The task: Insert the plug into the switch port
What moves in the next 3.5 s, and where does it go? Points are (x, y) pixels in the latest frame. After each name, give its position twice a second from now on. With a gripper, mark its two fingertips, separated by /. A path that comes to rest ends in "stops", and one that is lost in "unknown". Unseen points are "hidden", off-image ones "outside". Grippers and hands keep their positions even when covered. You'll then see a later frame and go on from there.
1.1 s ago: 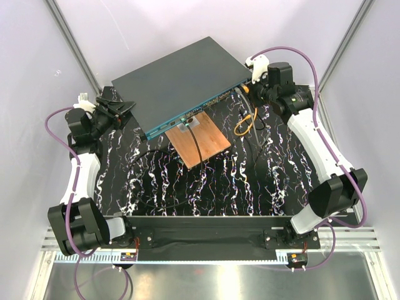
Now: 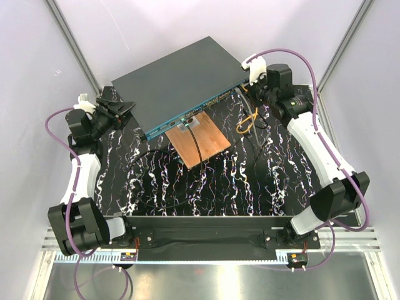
robot's left gripper: (134, 111)/(134, 103) (134, 111)/(134, 103) (134, 111)/(134, 103) (134, 111)/(134, 103) (134, 111)/(135, 103) (134, 112)/(135, 104) (133, 112)/(134, 104) (127, 116)/(129, 103)
robot's right gripper: (248, 93)/(248, 93) (249, 94)/(249, 94) (248, 95)/(248, 95) (248, 94)/(248, 94) (247, 92)/(247, 92) (247, 92)/(247, 92) (249, 100)/(259, 93) (260, 122)/(278, 110)

